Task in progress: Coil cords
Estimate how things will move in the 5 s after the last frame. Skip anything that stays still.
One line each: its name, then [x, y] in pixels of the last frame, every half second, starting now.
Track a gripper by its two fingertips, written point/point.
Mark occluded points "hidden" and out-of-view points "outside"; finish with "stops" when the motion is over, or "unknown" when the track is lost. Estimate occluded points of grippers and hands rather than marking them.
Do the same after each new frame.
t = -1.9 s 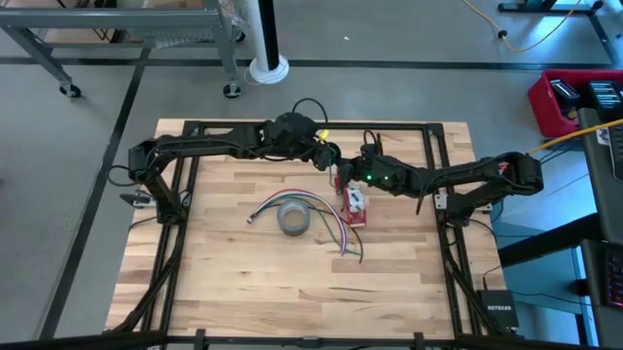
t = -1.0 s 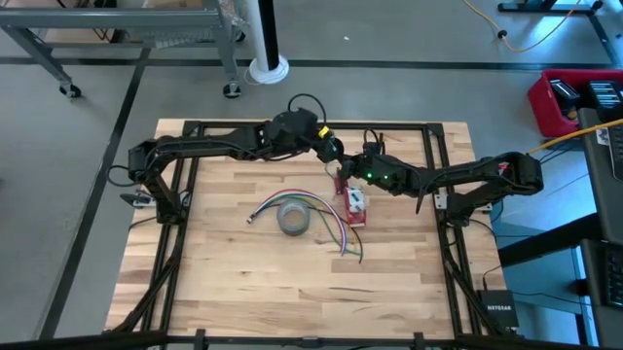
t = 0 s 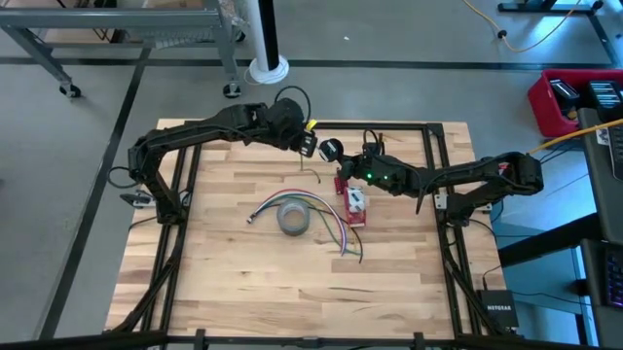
black round spool: [331, 150] [336, 148] [341, 147] [344, 147] [340, 151] [335, 155] [331, 158] [341, 146] stops
green wire: [306, 158] [302, 153] [299, 147] [297, 143] [301, 141] [305, 140] [308, 139] [311, 149] [314, 138] [323, 139] [329, 146]
robot's left gripper: [303, 140]/[303, 140] [303, 145]/[303, 145] [292, 128]/[292, 128] [280, 121]/[280, 121] [283, 152]/[283, 152] [288, 136]/[288, 136] [300, 122]/[300, 122] [300, 130]/[300, 130] [297, 116]/[297, 116] [311, 117]/[311, 117] [325, 138]/[325, 138]
robot's right gripper: [336, 155]/[336, 155] [335, 157]/[335, 157] [339, 158]/[339, 158] [352, 150]/[352, 150] [350, 155]/[350, 155] [346, 160]/[346, 160] [337, 164]/[337, 164] [347, 150]/[347, 150] [346, 152]/[346, 152] [347, 154]/[347, 154] [352, 152]/[352, 152]

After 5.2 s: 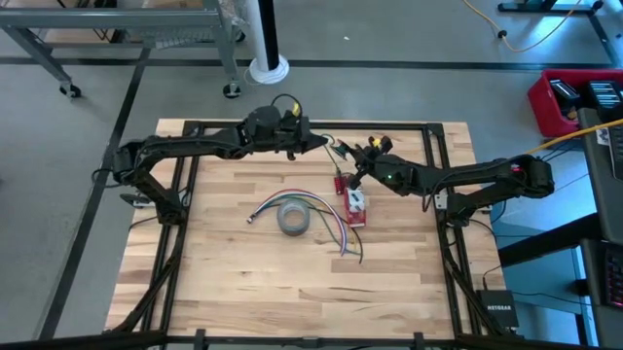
black round spool: [341, 150] [333, 149] [328, 156] [327, 145] [328, 150] [332, 143] [343, 137] [349, 141] stops
green wire: [331, 150] [332, 157] [328, 150] [330, 155] [331, 150] [325, 167] [324, 170] [326, 170] [329, 172] [337, 189] [338, 187]
robot's left gripper: [327, 141]/[327, 141] [330, 147]/[330, 147] [323, 128]/[323, 128] [329, 142]/[329, 142] [325, 133]/[325, 133] [324, 171]/[324, 171] [303, 173]/[303, 173] [304, 173]/[306, 175] [301, 167]/[306, 174] [309, 167]/[313, 176] [324, 173]/[327, 182]
robot's right gripper: [349, 150]/[350, 150] [339, 151]/[339, 151] [335, 158]/[335, 158] [332, 150]/[332, 150] [333, 155]/[333, 155] [336, 147]/[336, 146] [352, 141]/[352, 141] [355, 146]/[355, 146] stops

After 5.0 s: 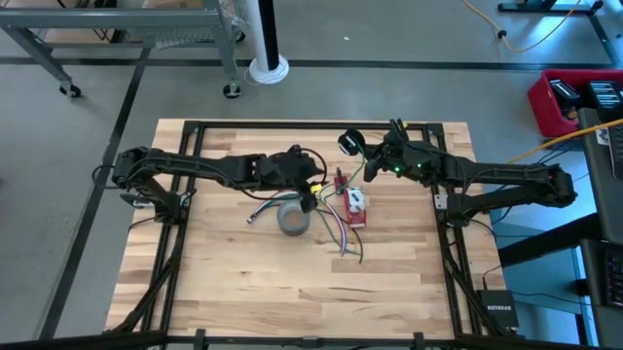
black round spool: [351, 142] [351, 142] [350, 139] [350, 139] [347, 146] [344, 152] [333, 155] [327, 154] [327, 151] [327, 144] [328, 136]
green wire: [338, 187] [339, 186] [342, 183] [339, 181] [329, 170] [320, 160] [319, 162] [317, 163] [319, 162] [323, 163] [324, 160]
robot's left gripper: [324, 173]/[327, 182] [333, 174]/[336, 183] [340, 178]/[343, 187] [340, 178]/[341, 181] [325, 165]/[325, 165] [314, 135]/[314, 135] [317, 134]/[317, 134] [321, 139]/[321, 139] [323, 131]/[323, 131] [331, 146]/[331, 146] [333, 156]/[334, 156]
robot's right gripper: [358, 146]/[358, 146] [358, 147]/[358, 146] [357, 142]/[357, 142] [357, 142]/[357, 142] [352, 149]/[352, 149] [350, 157]/[350, 157] [339, 159]/[339, 159] [333, 157]/[333, 157] [334, 157]/[334, 156] [333, 148]/[333, 148] [333, 140]/[333, 140]

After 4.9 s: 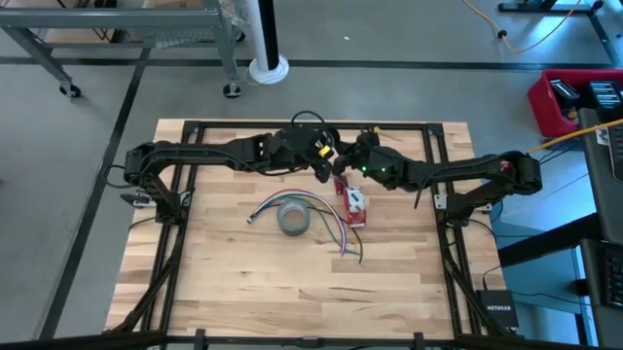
black round spool: [328, 136] [330, 133] [331, 131] [332, 130] [333, 134] [334, 146] [335, 157] [332, 162] stops
green wire: [324, 159] [322, 160] [321, 160] [321, 159] [319, 158] [312, 158] [305, 158] [299, 163] [301, 163] [301, 166] [298, 180]
robot's left gripper: [333, 155]/[334, 156] [330, 159]/[331, 160] [325, 164]/[326, 165] [321, 163]/[321, 163] [324, 166]/[324, 166] [310, 150]/[310, 150] [311, 147]/[312, 148] [315, 140]/[316, 141] [316, 143]/[317, 144] [309, 151]/[312, 154] [302, 154]/[305, 159]
robot's right gripper: [334, 140]/[334, 140] [334, 138]/[334, 138] [339, 133]/[339, 133] [339, 134]/[339, 134] [337, 135]/[337, 135] [339, 152]/[339, 152] [343, 164]/[343, 163] [336, 170]/[337, 170] [334, 169]/[334, 168] stops

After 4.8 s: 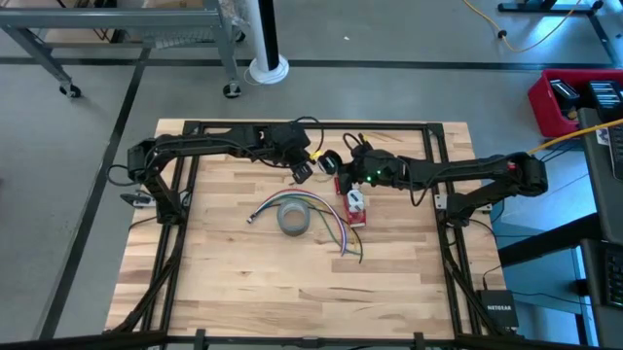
black round spool: [329, 162] [330, 159] [331, 157] [335, 161] [361, 157] [365, 167] [360, 167] [356, 164] [357, 160] stops
green wire: [301, 173] [295, 191] [305, 192] [310, 195] [328, 195] [343, 203] [348, 205] [351, 204] [353, 200] stops
robot's left gripper: [303, 154]/[306, 159] [294, 152]/[297, 157] [298, 153]/[302, 159] [292, 174]/[295, 179] [238, 166]/[240, 168] [264, 191]/[264, 192] [299, 198]/[300, 200] [334, 195]/[336, 201] [343, 201]/[345, 207] [345, 203]/[346, 209] [348, 199]/[349, 206]
robot's right gripper: [334, 167]/[334, 167] [334, 165]/[334, 165] [336, 162]/[336, 162] [338, 164]/[338, 164] [361, 162]/[361, 162] [368, 174]/[368, 174] [360, 170]/[360, 170] [353, 170]/[353, 170] [354, 166]/[354, 166] [356, 160]/[356, 160] [356, 160]/[356, 160]

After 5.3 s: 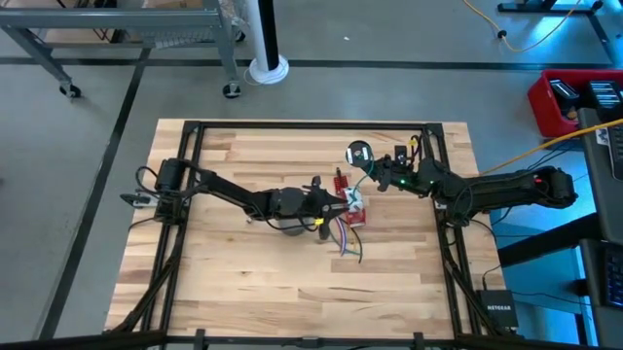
black round spool: [359, 155] [359, 155] [359, 156] [355, 163] [354, 164] [354, 165] [351, 166] [347, 165] [343, 161] [338, 155] [336, 152]
green wire: [353, 195] [353, 194] [346, 191] [330, 186] [315, 178] [307, 172] [307, 166] [310, 162] [312, 164] [316, 172] [318, 177]
robot's left gripper: [348, 202]/[350, 209] [351, 202]/[352, 208] [348, 201]/[348, 201] [340, 185]/[340, 185] [313, 164]/[313, 164] [315, 161]/[315, 161] [310, 148]/[310, 148] [316, 142]/[316, 142] [320, 146]/[320, 146] [330, 159]/[330, 159] [338, 168]/[338, 168]
robot's right gripper: [356, 160]/[356, 160] [356, 161]/[356, 161] [356, 162]/[356, 162] [353, 171]/[353, 171] [354, 172]/[354, 172] [355, 172]/[355, 172] [353, 172]/[353, 172] [350, 170]/[350, 170] [349, 165]/[349, 165] [344, 159]/[344, 159] [341, 155]/[341, 155]

